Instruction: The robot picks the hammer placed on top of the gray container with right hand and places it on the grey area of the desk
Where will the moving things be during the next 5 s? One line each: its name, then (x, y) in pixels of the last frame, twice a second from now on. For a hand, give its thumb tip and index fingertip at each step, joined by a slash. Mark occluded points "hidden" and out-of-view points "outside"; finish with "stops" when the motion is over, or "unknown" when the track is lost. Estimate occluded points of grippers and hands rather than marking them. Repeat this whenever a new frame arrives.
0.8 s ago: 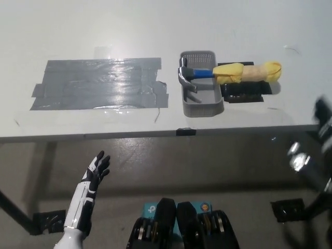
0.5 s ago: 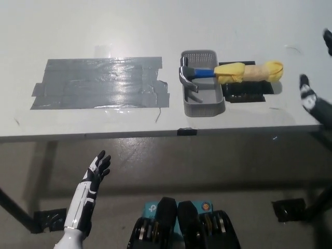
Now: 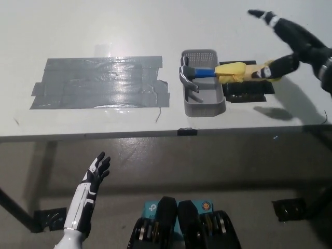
hammer with yellow-wrapped handle: (231, 73) (231, 73) (231, 73) (231, 73) (231, 74) (231, 74) (233, 75) (235, 69) (236, 25) (198, 13) (112, 60)
left robot hand: (96, 178)/(103, 152) (96, 179)/(103, 152) (96, 179)/(103, 153) (96, 179)/(104, 153) (96, 180)/(104, 153) (96, 180)/(104, 154) (96, 180)/(105, 154) (96, 179)/(104, 153) (95, 176)/(103, 150) (96, 176)/(104, 150) (101, 187)/(108, 161)
right robot hand: (252, 76)/(248, 11) (241, 80)/(225, 35) (238, 90)/(219, 55) (240, 95)/(222, 63) (242, 97)/(227, 63) (240, 99)/(228, 63) (233, 97)/(227, 64) (230, 87)/(235, 56) (233, 44)/(236, 8) (199, 35)/(203, 2) (118, 80)/(109, 47)

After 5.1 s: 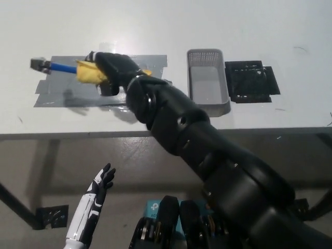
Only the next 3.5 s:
hammer with yellow-wrapped handle: (92, 72) (108, 72) (127, 89) (135, 95) stops
left robot hand: (102, 190)/(109, 163) (108, 187)/(115, 160) (111, 182)/(118, 153) (114, 177)/(120, 149) (116, 167)/(122, 140) (118, 162)/(123, 138) (119, 161)/(123, 140) (108, 167)/(113, 145)
right robot hand: (100, 92)/(87, 58) (117, 91)/(101, 59) (125, 96)/(111, 58) (134, 91)/(121, 46) outside (223, 123)/(240, 71) (251, 162)/(266, 106) (261, 207)/(283, 148)

